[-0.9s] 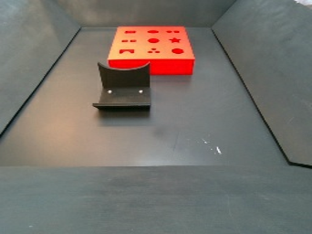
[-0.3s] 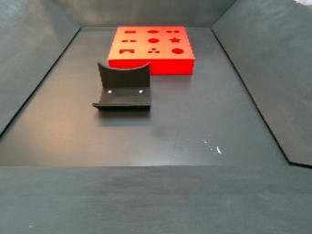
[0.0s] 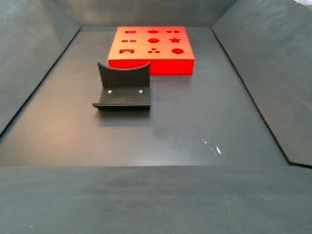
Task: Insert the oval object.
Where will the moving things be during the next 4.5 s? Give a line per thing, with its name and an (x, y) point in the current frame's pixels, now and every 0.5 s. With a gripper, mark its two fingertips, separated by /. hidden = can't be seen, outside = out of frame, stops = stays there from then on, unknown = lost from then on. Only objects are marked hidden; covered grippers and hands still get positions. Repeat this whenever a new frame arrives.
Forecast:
yellow oval peg: hidden (148, 7) (145, 14) (147, 12) (150, 10) (152, 11) (154, 15) (152, 16) (154, 22) (156, 27)
robot gripper: outside outside (136, 8)/(151, 8) (140, 4)/(155, 5) (143, 2)/(158, 4) (145, 4)/(160, 4) (147, 7)/(162, 8) (144, 9)/(159, 10) (147, 16)/(161, 16) (149, 22)/(163, 22)

